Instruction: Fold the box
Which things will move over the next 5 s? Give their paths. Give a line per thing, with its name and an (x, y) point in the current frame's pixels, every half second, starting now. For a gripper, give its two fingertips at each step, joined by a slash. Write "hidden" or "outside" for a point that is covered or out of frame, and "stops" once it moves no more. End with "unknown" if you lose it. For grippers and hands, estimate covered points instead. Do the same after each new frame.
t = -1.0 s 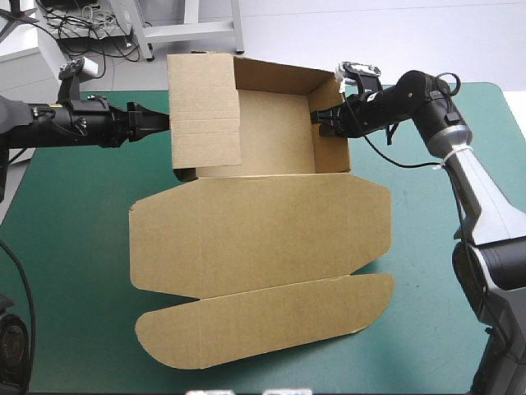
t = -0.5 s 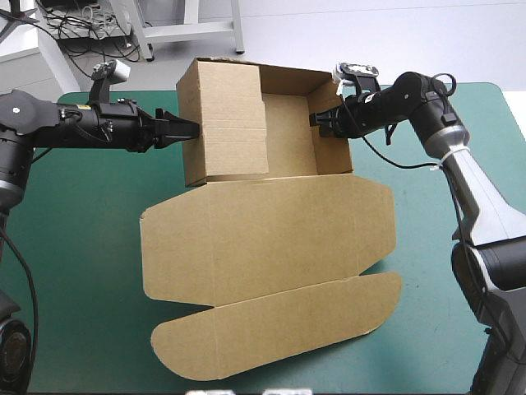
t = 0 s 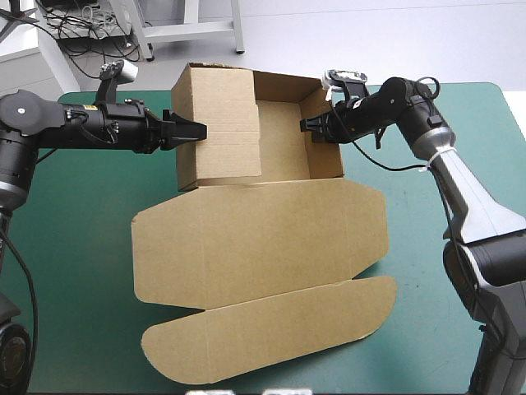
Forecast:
brown cardboard box: (263, 229) (234, 243) (215, 251) (226, 256) (260, 260) (281, 274) (284, 280) stops
left gripper: (206, 128)/(205, 136) (179, 151)/(177, 158) (150, 162)/(147, 167) (151, 170)/(146, 173) (183, 177)/(177, 180) (209, 194)/(204, 196) (220, 204)/(214, 205) (227, 160)/(221, 162) (177, 77)/(172, 84) (115, 120)/(111, 128) (109, 194)/(105, 201)
right gripper: (312, 137)/(317, 139) (289, 148)/(294, 150) (273, 156)/(279, 158) (287, 162)/(293, 163) (317, 166)/(323, 167) (338, 187)/(343, 188) (342, 199)/(348, 199) (329, 169)/(336, 169) (334, 161)/(342, 161) (335, 189)/(363, 185) (340, 196)/(361, 192)

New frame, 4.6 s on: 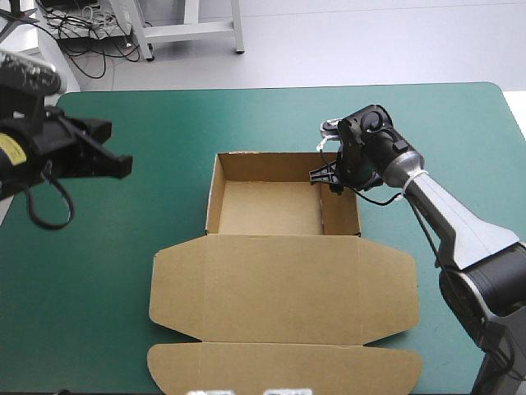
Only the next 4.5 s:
brown cardboard box: (284, 280) (286, 279) (289, 278) (322, 271) (401, 257) (463, 246) stops
left gripper: (108, 126)/(104, 134) (109, 202)/(105, 209) (109, 278)/(106, 284) (110, 324)/(106, 329) stops
right gripper: (335, 193)/(365, 188) (340, 196)/(360, 193) (345, 200)/(356, 198) (348, 202)/(353, 201) outside outside outside outside (479, 254)/(504, 250) (442, 311)/(477, 309)

